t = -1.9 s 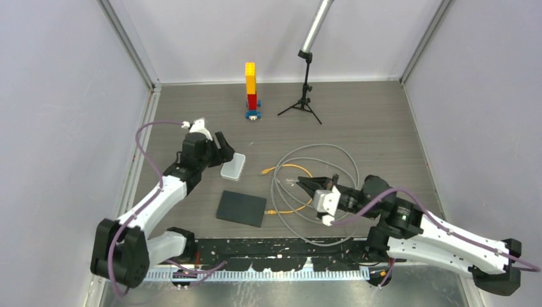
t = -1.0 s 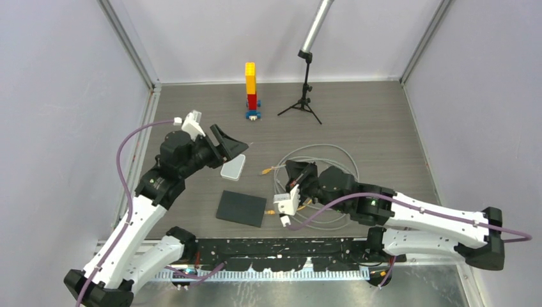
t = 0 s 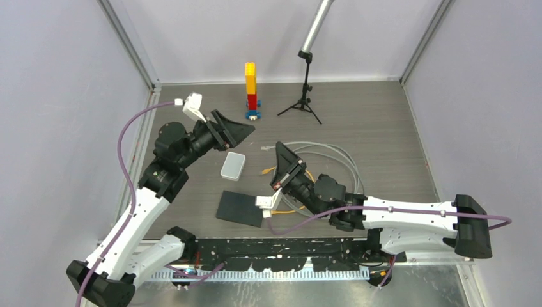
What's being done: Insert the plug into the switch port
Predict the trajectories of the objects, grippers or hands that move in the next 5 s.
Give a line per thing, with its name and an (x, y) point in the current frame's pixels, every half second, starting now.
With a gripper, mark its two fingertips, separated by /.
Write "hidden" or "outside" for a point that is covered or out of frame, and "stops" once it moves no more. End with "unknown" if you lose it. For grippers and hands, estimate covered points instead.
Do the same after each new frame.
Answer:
robot's left gripper: (242, 128)/(253, 126) (248, 123)/(256, 123) (253, 126)/(258, 130) (252, 134)/(255, 143) (251, 134)/(254, 151) (264, 139)/(265, 153) (266, 142)/(266, 155) (265, 143)/(265, 157) (266, 147)/(266, 155) (264, 146)/(265, 154) (264, 149)/(264, 150)

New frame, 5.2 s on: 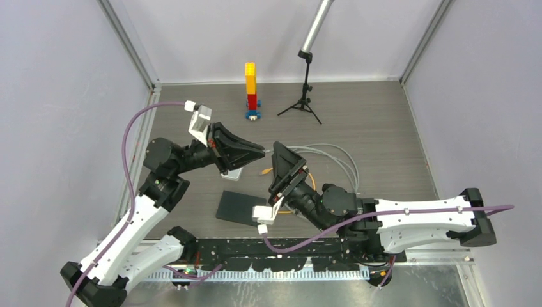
grey ethernet cable: (313, 177) (311, 181) (311, 186) (311, 189) (311, 189) (312, 192) (314, 188) (314, 185) stops
robot's left gripper: (264, 149)/(264, 151) (255, 156)/(255, 159) (254, 175)/(254, 178) (251, 183)/(251, 186) (251, 184)/(250, 187) (251, 179)/(250, 191) (249, 167)/(250, 192) stops
robot's right gripper: (272, 155)/(273, 144) (290, 156)/(308, 124) (278, 205)/(284, 171) (269, 190)/(273, 166) (266, 195)/(266, 179) (267, 191)/(267, 190) (290, 175)/(290, 175) (289, 170)/(289, 170) (284, 168)/(284, 167) (291, 167)/(291, 167) (309, 167)/(309, 166)

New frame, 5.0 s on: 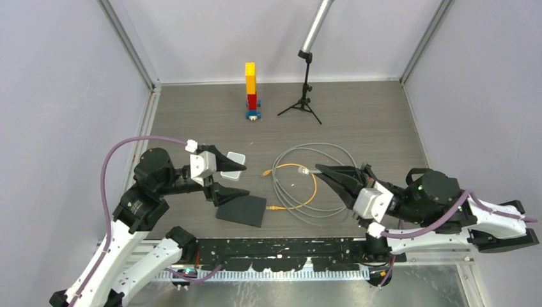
robot's left gripper: (248, 168)/(251, 190) (248, 169)/(251, 191) (249, 166)/(251, 188) (251, 176)/(249, 196) (251, 177)/(249, 196) (251, 180)/(250, 193) (251, 184)/(250, 188) (253, 167)/(254, 169) (251, 151)/(252, 151) (245, 153)/(246, 152) (247, 154)/(247, 153)
robot's right gripper: (311, 168)/(311, 167) (318, 175)/(318, 174) (290, 186)/(290, 185) (275, 189)/(275, 189) (264, 186)/(264, 186) (266, 183)/(266, 183) (266, 183)/(266, 183) (269, 186)/(272, 160) (259, 178)/(261, 161) (252, 162)/(256, 148) (254, 151)/(255, 148)

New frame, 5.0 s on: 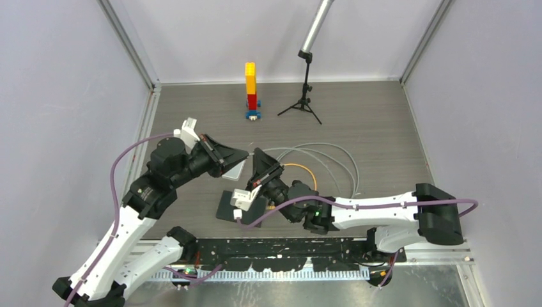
grey ethernet cable: (312, 177) (312, 180) (314, 184) (314, 188) (314, 192) stops
robot's left gripper: (247, 154)/(247, 153) (240, 160)/(249, 146) (226, 143)/(239, 158) (245, 158)/(249, 190) (253, 158)/(256, 185) (258, 165)/(257, 189) (260, 163)/(260, 186) (264, 171)/(264, 178) (263, 174)/(263, 176) stops
robot's right gripper: (254, 150)/(255, 149) (265, 149)/(265, 149) (283, 149)/(283, 149) (276, 162)/(276, 162) (271, 178)/(271, 178) (272, 181)/(272, 181) (271, 178)/(271, 178) (270, 178)/(270, 178) (272, 185)/(272, 169) (267, 188)/(270, 168) (264, 176)/(266, 164)

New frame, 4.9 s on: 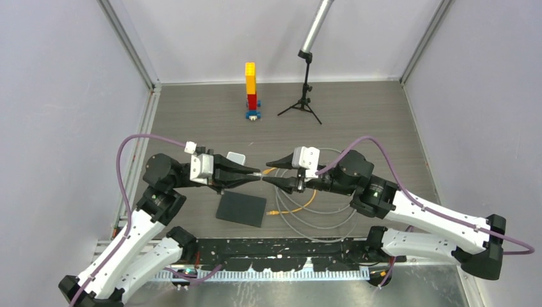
robot's left gripper: (260, 173)/(260, 175) (259, 173)/(259, 175) (258, 165)/(259, 182) (242, 146)/(259, 165) (210, 159)/(231, 154) (208, 156)/(225, 149) (217, 156)/(233, 151) (217, 161)/(232, 156) (219, 164)/(233, 160) stops
robot's right gripper: (263, 176)/(266, 164) (266, 178)/(268, 168) (267, 176)/(267, 176) (284, 169)/(284, 169) (287, 158)/(287, 158) (267, 146)/(267, 146) (266, 153)/(266, 153) (264, 160)/(264, 160) (259, 168)/(259, 168) stops

